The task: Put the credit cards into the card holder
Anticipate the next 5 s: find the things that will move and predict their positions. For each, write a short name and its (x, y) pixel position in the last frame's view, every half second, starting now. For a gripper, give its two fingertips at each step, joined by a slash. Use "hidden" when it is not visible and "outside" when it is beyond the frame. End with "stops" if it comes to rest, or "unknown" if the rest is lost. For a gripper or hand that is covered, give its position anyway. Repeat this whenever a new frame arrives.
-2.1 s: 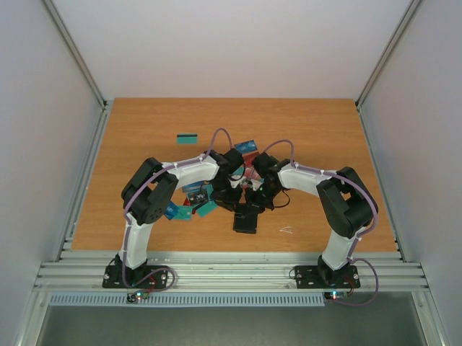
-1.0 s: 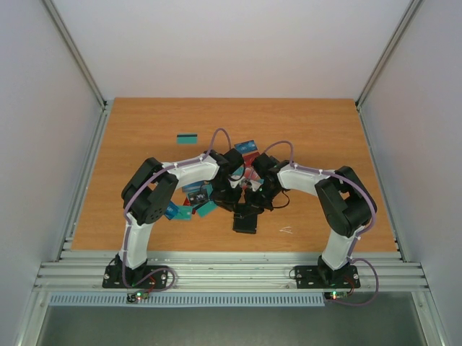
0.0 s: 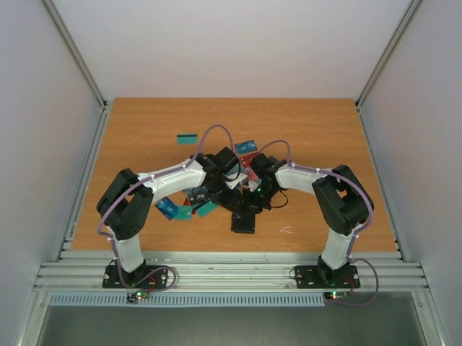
robot's left gripper: (233, 208)/(241, 213) (233, 211)/(240, 215) (231, 214)/(239, 218) (232, 215)/(239, 218) (232, 213)/(240, 217) (202, 162)/(225, 170) (154, 164)/(181, 171) (137, 180)/(163, 183) (138, 165)/(163, 167) (136, 157)/(160, 158) (138, 156)/(163, 158)
robot's right gripper: (240, 216)/(240, 216) (240, 216)/(240, 216) (240, 216)/(240, 216) (241, 216)/(241, 216) (241, 213)/(243, 213) (251, 166)/(271, 155) (296, 162)/(325, 149) (303, 189)/(328, 178) (300, 175)/(324, 167) (299, 166)/(323, 158) (299, 164)/(323, 155)

